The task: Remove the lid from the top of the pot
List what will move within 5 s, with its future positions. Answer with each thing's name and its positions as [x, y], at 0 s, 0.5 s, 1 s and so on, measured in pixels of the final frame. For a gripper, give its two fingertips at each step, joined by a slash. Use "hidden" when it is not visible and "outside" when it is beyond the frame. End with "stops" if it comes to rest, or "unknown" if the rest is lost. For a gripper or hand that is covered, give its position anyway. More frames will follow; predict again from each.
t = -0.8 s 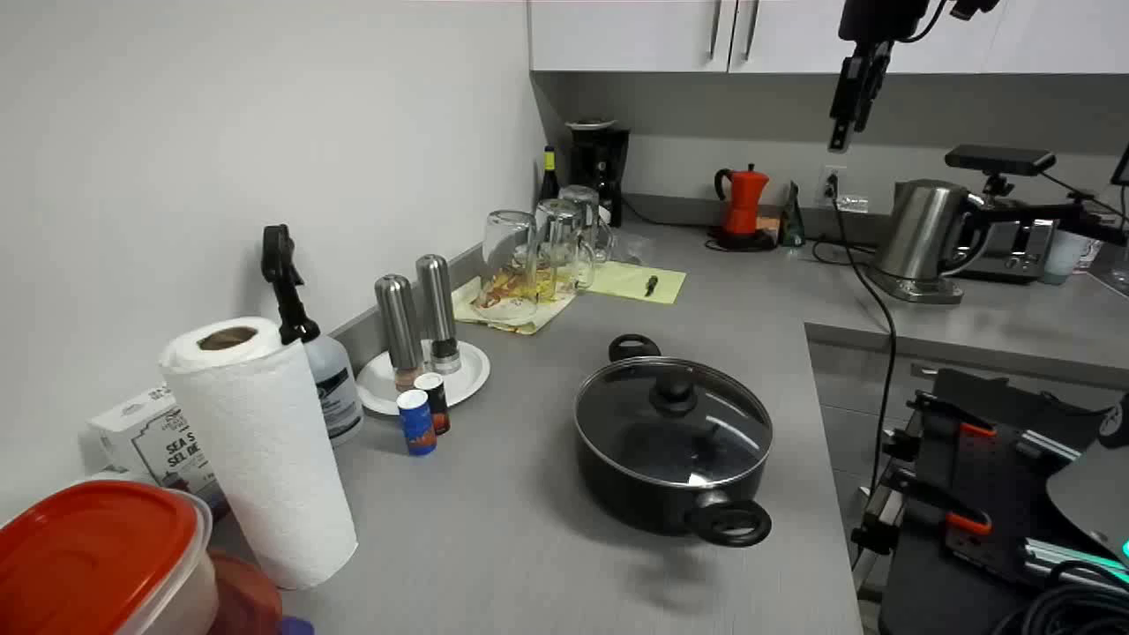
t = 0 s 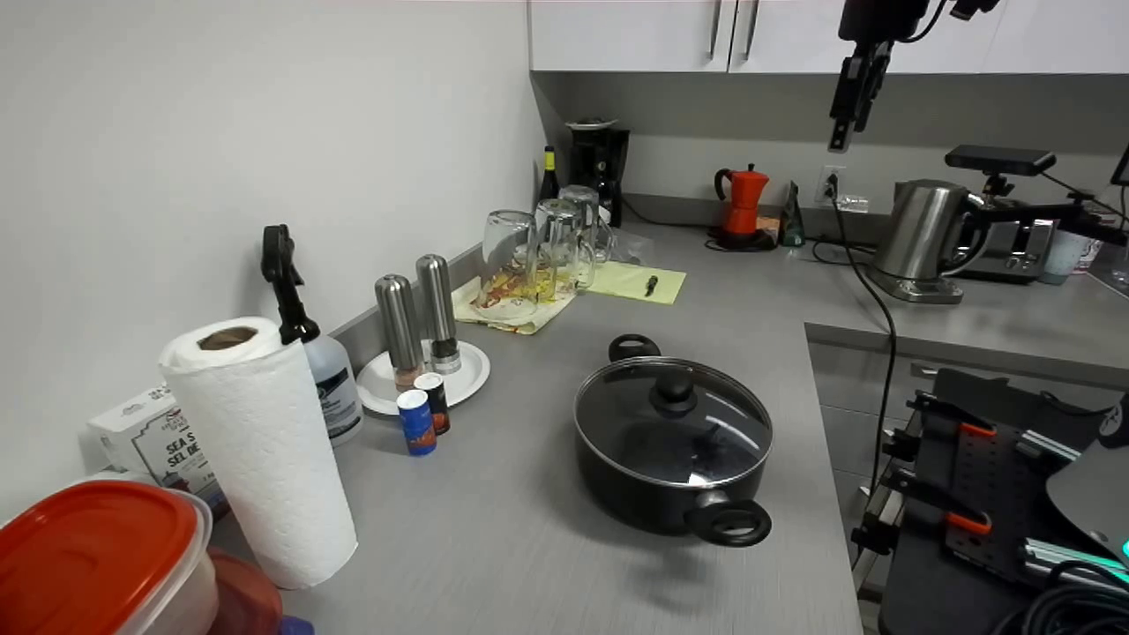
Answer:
glass pot lid with black knob: [672, 418] [672, 418] [672, 418] [672, 418] [672, 418] [672, 418] [672, 418] [672, 418] [672, 418] [669, 401] [671, 356]
gripper: [854, 130]/[835, 151] [821, 160]/[809, 183] [765, 203]/[764, 227] [725, 245]/[736, 269] [690, 289]/[707, 316] [667, 330]/[689, 360] [669, 358]/[695, 391] [669, 371]/[694, 401] [669, 379]/[684, 396] [665, 365]/[679, 381] [662, 317]/[672, 331]

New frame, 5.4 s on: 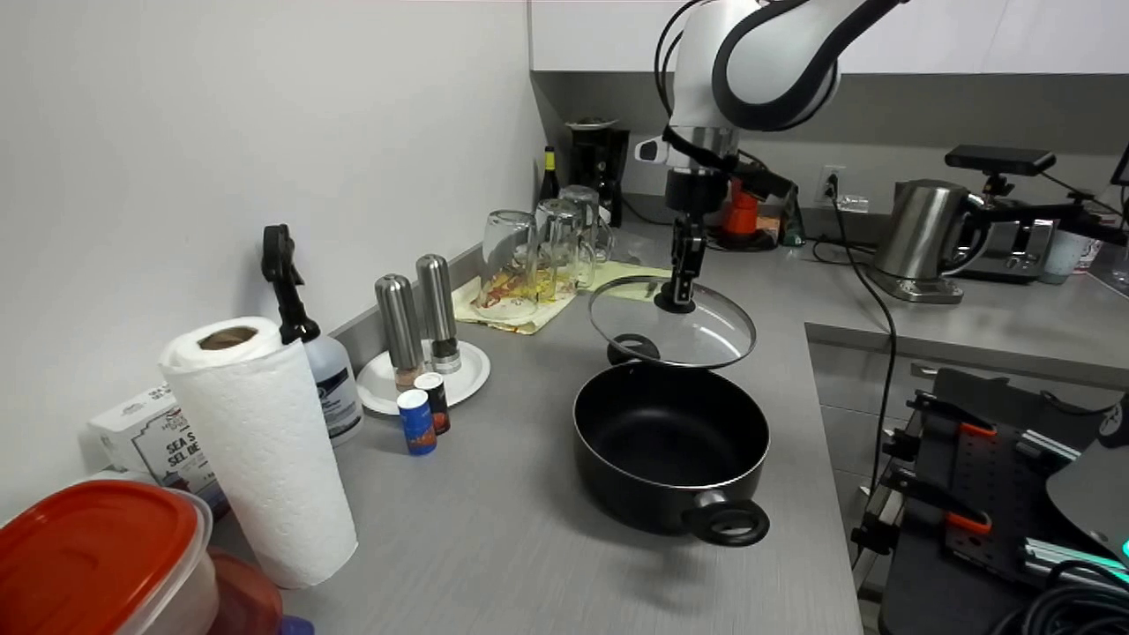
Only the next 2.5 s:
glass pot lid with black knob: [672, 319] [700, 299] [705, 320] [707, 344] [704, 363] [704, 365]
gripper: [678, 290]/[681, 301] [708, 276]/[704, 282] [730, 291]/[723, 297] [720, 321]/[712, 328] [715, 344]/[706, 351] [713, 341]/[701, 350]

